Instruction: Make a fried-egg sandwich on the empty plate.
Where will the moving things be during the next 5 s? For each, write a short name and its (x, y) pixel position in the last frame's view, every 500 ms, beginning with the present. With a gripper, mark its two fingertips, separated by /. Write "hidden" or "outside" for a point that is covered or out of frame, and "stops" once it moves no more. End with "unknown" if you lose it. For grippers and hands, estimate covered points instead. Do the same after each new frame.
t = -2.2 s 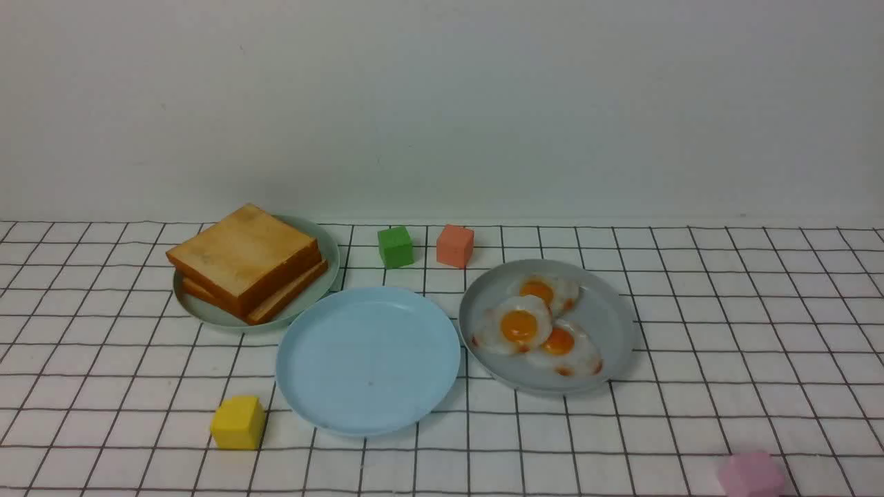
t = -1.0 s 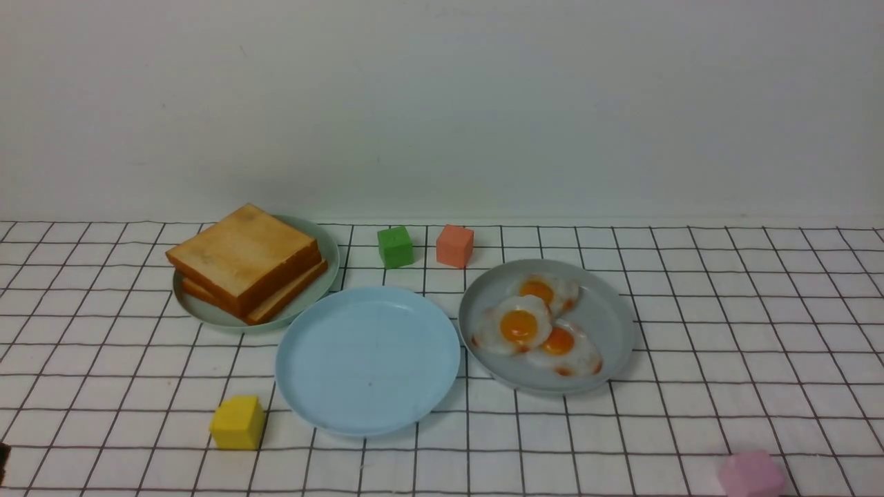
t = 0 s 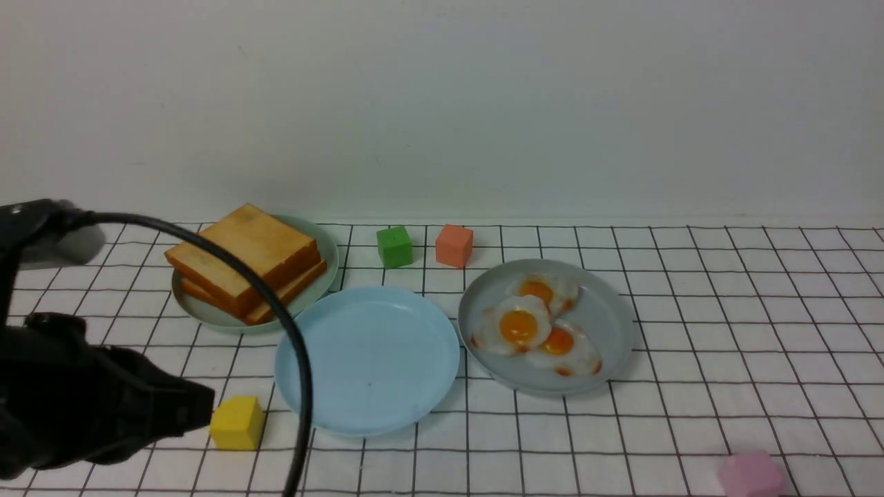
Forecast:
toast slice: (243, 254) (243, 254) (243, 254) (243, 254) (243, 254) (243, 254) (238, 250) (305, 291) (342, 327) (366, 358) (370, 364)
robot's left gripper: (197, 404)/(197, 404) (226, 397)/(226, 397) (239, 343)/(239, 343) (249, 272)/(250, 272) (230, 256)/(271, 274) (244, 276)/(280, 294) (259, 280)/(260, 281) (297, 272)/(298, 272) (365, 370)/(366, 371) (343, 357)/(377, 396) (369, 262)/(378, 268)
robot's right gripper: outside outside outside (787, 403)/(789, 401) (796, 406)/(799, 402) (791, 408)/(795, 404) (787, 410)/(791, 405) (790, 410)/(795, 404) (789, 407)/(794, 401) (788, 409)/(796, 401) (646, 363)/(663, 355)

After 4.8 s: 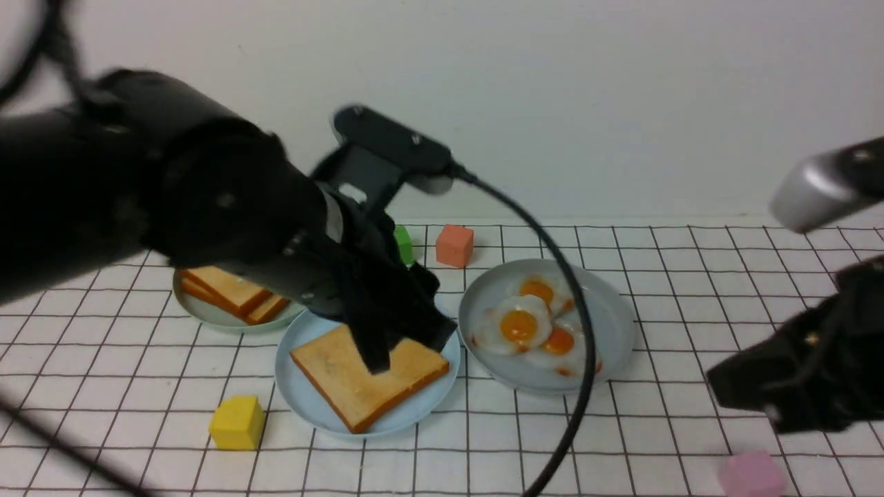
fried egg: (512, 326) (512, 326) (512, 326) (512, 326) (512, 326) (512, 326) (512, 326) (508, 329) (507, 333) (507, 298) (388, 291)
robot's left gripper: (376, 292)/(422, 324) (228, 373)/(228, 373) (234, 413)/(234, 413) (233, 392)/(233, 392) (233, 397)/(233, 397) (233, 389)/(233, 389) (233, 388)/(233, 388) (232, 385)/(234, 386) (232, 384)/(234, 386) (226, 381)/(229, 384) (88, 356)/(93, 358)
robot's right gripper: (722, 388)/(734, 380) (581, 313)/(606, 311) (529, 295)/(554, 297) (542, 303)/(568, 305) (535, 301)/(567, 303) (521, 296)/(553, 301) (519, 295)/(548, 299) (526, 302)/(541, 304) (531, 302)/(539, 303) (528, 259)/(535, 260) (419, 245)/(425, 247)

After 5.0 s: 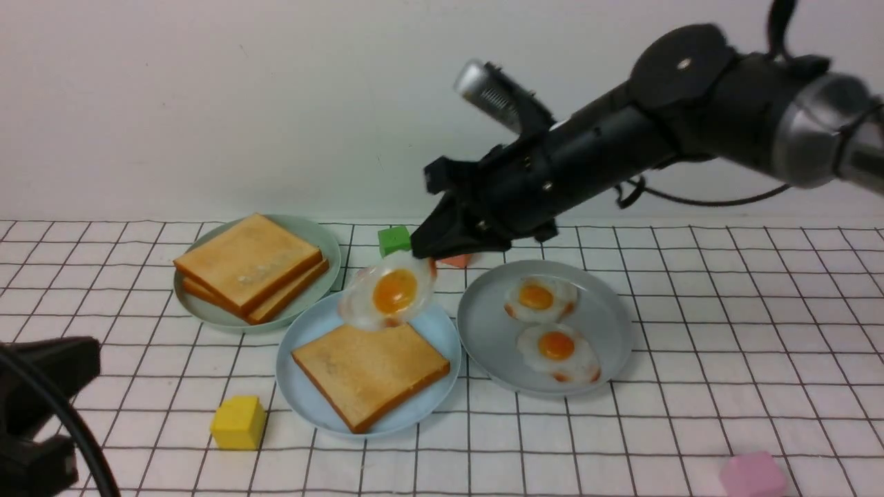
toast slice: (249, 264) (249, 264) (249, 264) (249, 264) (249, 264) (249, 264) (249, 264) (246, 236) (351, 327) (364, 337) (366, 341)
fried egg: (388, 291) (367, 345) (372, 369) stops
robot's left gripper: (88, 356)/(93, 358) (65, 343)/(71, 344) (56, 368)/(64, 369) (188, 401)/(188, 401) (240, 279)/(240, 279) (227, 273)/(265, 288) (236, 286)/(267, 300) (259, 250)/(262, 251) (349, 359)/(352, 361) (363, 368)/(373, 379) (349, 342)/(383, 367)
robot's right gripper: (419, 245)/(425, 247) (390, 307)/(399, 312) (468, 291)/(508, 295) (633, 312)/(635, 311) (758, 377)/(761, 375) (784, 404)/(789, 400) (781, 410)/(787, 405) (796, 409)/(804, 403) (875, 404)/(883, 396) (870, 417)/(880, 408) (877, 434)/outside

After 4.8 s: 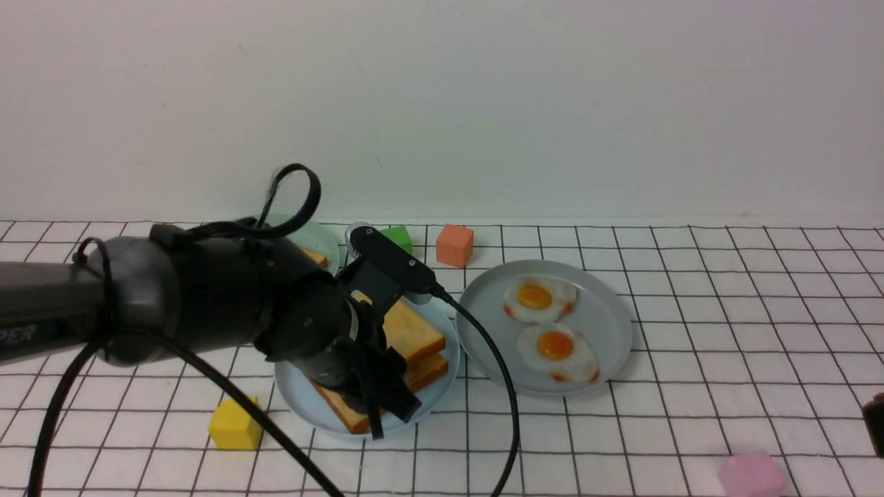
robot's left gripper: (358, 364)/(386, 389) (280, 226)/(306, 236) (135, 449)/(135, 449) outside outside outside outside outside outside stops
robot's right gripper: (873, 426)/(883, 417) outside outside outside outside outside outside stops

